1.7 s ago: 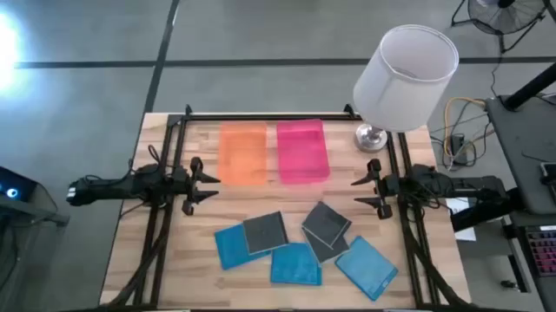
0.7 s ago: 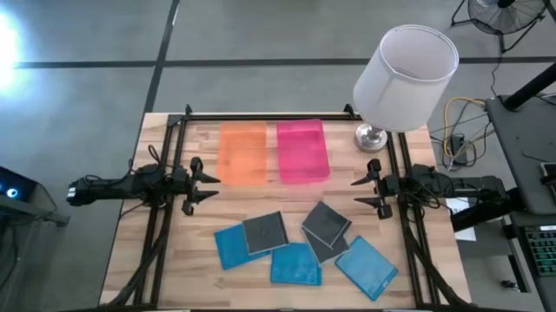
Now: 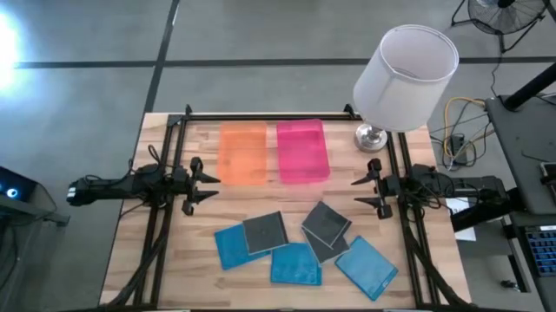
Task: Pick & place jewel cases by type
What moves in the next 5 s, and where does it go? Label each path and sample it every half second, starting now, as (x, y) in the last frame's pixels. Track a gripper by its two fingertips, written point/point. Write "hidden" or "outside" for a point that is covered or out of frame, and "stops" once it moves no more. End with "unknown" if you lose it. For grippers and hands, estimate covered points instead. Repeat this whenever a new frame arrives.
black CD jewel case: (327, 224) (327, 224) (327, 224) (327, 224) (327, 224) (327, 224) (327, 224) (326, 224) (328, 222) (326, 204) (324, 181)
robot's left gripper: (220, 183)/(218, 192) (220, 183)/(218, 192) (217, 177)/(214, 181) (213, 159)/(210, 158) (215, 157)/(212, 156) (250, 192)/(253, 196) (273, 206)/(275, 212) (299, 211)/(303, 218) (304, 219)/(307, 226) (303, 215)/(306, 222) (298, 191)/(302, 199)
robot's right gripper: (354, 199)/(351, 186) (356, 175)/(352, 172) (363, 157)/(357, 158) (348, 162)/(345, 164) (342, 185)/(347, 185) (345, 209)/(351, 209) (350, 222)/(358, 223) (346, 219)/(353, 221) (341, 219)/(348, 220) (336, 218)/(340, 218) (335, 194)/(336, 194)

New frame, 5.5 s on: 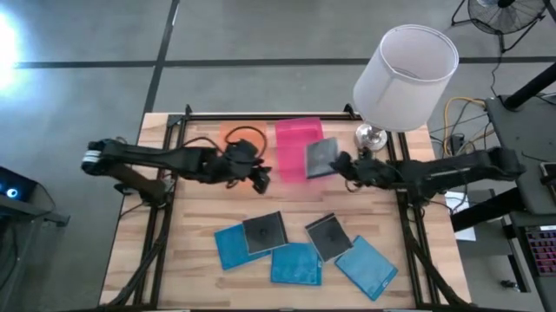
black CD jewel case: (321, 158) (313, 158) (305, 158) (296, 159) stops
black CD jewel case: (329, 237) (329, 237) (329, 237) (329, 237) (329, 237) (329, 237) (330, 237) (330, 237) (330, 237) (321, 197) (306, 149)
robot's left gripper: (263, 160)/(270, 165) (247, 164)/(252, 168) (238, 166)/(243, 171) (241, 183)/(244, 190) (269, 208)/(272, 215) (299, 227)/(303, 235) (305, 236)/(309, 244) (311, 238)/(314, 245) (301, 228)/(304, 236) (276, 206)/(282, 213) (254, 193)/(260, 198)
robot's right gripper: (328, 163)/(329, 164) (301, 153)/(301, 153) (298, 160)/(307, 160) (335, 205)/(347, 201) (345, 235)/(356, 232) (343, 236)/(351, 233) (342, 231)/(350, 225) (332, 240)/(338, 236) (331, 237)/(334, 235) (322, 193)/(322, 193) (304, 147)/(304, 147)

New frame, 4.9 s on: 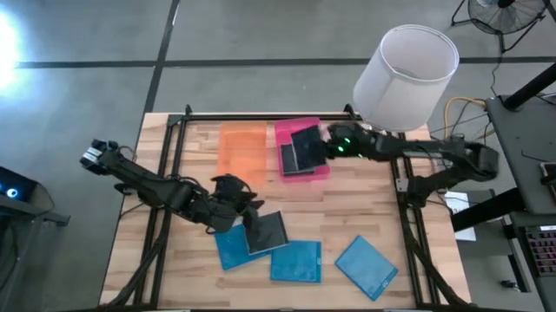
black CD jewel case: (308, 148) (295, 153) (297, 156) (298, 160) (298, 160) (298, 160) (298, 160) (298, 160) (298, 160) (298, 160) hidden
black CD jewel case: (265, 232) (265, 232) (265, 232) (265, 232) (265, 232) (267, 232) (271, 225) (286, 200) (304, 162) (301, 149) (295, 155)
robot's left gripper: (257, 194)/(263, 200) (250, 193)/(256, 198) (249, 192)/(255, 198) (248, 194)/(254, 200) (236, 234)/(241, 240) (243, 243)/(249, 248) (250, 240)/(255, 245) (242, 219)/(249, 224) (239, 198)/(245, 203) stops
robot's right gripper: (308, 151)/(308, 151) (292, 153)/(292, 153) (296, 155)/(304, 154) (304, 160)/(315, 152) (294, 221)/(303, 217) (279, 231)/(289, 226) (272, 235)/(279, 231) (285, 211)/(285, 211) (313, 161)/(313, 161) (297, 155)/(297, 155) (295, 157)/(295, 157)

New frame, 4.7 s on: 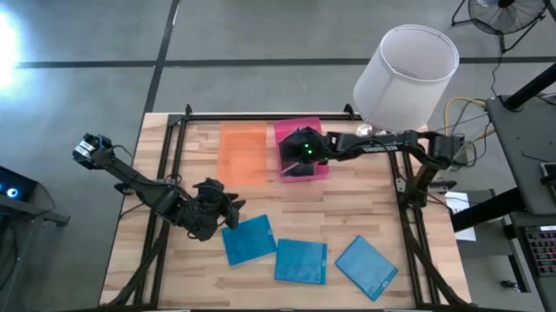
blue Blu-ray case: (249, 240) (249, 240) (249, 240) (249, 240) (249, 240) (249, 240) (248, 238) (247, 237) (248, 240) (250, 240) (247, 206)
robot's left gripper: (239, 196)/(245, 201) (239, 195)/(245, 200) (239, 195)/(245, 200) (228, 230)/(233, 235) (219, 264)/(226, 266) (240, 274)/(246, 275) (234, 254)/(241, 255) (235, 258)/(242, 259) (236, 255)/(242, 256) stops
robot's right gripper: (291, 156)/(291, 156) (291, 157)/(294, 157) (318, 160)/(328, 158) (304, 209)/(311, 205) (268, 228)/(274, 219) (260, 222)/(262, 211) (264, 231)/(264, 221) (262, 231)/(266, 223) (256, 246)/(260, 238) (251, 244)/(254, 239) (250, 223)/(250, 223)

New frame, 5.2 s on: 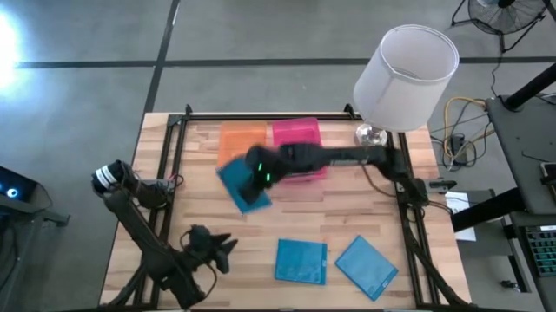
blue Blu-ray case: (244, 184) (242, 140) (234, 147) (241, 156) stops
blue Blu-ray case: (301, 262) (301, 262) (301, 262) (301, 262) (301, 262) (301, 262) (301, 262) (301, 262) (301, 262) (304, 253) (306, 246)
robot's left gripper: (231, 237)/(237, 242) (219, 206)/(224, 212) (196, 168)/(200, 175) (187, 154)/(191, 161) (196, 172)/(200, 179) (235, 232)/(237, 238) (267, 275)/(268, 276) (290, 292)/(290, 292) (284, 286)/(284, 286) (277, 244)/(277, 244) (282, 250)/(282, 250)
robot's right gripper: (247, 189)/(247, 189) (243, 141)/(244, 141) (233, 148)/(236, 149) (248, 146)/(258, 146) (292, 207)/(296, 198) (319, 243)/(320, 234) (313, 236)/(313, 235) (310, 237)/(310, 237) (315, 242)/(315, 242) (314, 250)/(314, 250) (323, 237)/(323, 237)

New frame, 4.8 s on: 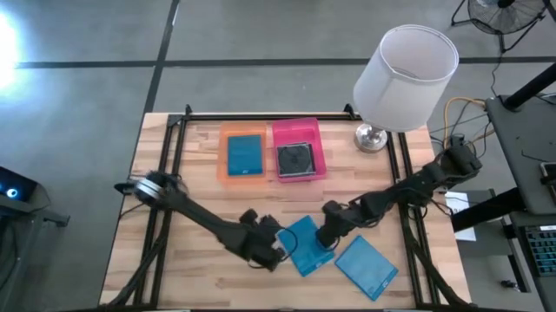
blue Blu-ray case: (306, 246) (306, 246) (306, 246) (307, 245) (304, 237) (275, 191) (245, 149) (243, 153) (246, 154) stops
robot's left gripper: (275, 231)/(275, 231) (280, 254)/(282, 255) (287, 262)/(292, 265) (297, 263)/(302, 266) (292, 255)/(297, 258) (245, 243)/(248, 246) (209, 189)/(212, 194) (187, 158)/(189, 163) (186, 155)/(188, 159) (189, 159)/(190, 163) (210, 193)/(210, 197)
robot's right gripper: (325, 237)/(325, 237) (323, 235)/(327, 232) (320, 241)/(327, 236) (312, 253)/(317, 248) (306, 245)/(309, 243) (276, 209)/(276, 209) (242, 158)/(242, 158) (234, 154)/(235, 154) (241, 155)/(248, 157) (262, 151)/(274, 147) (321, 210)/(326, 197)

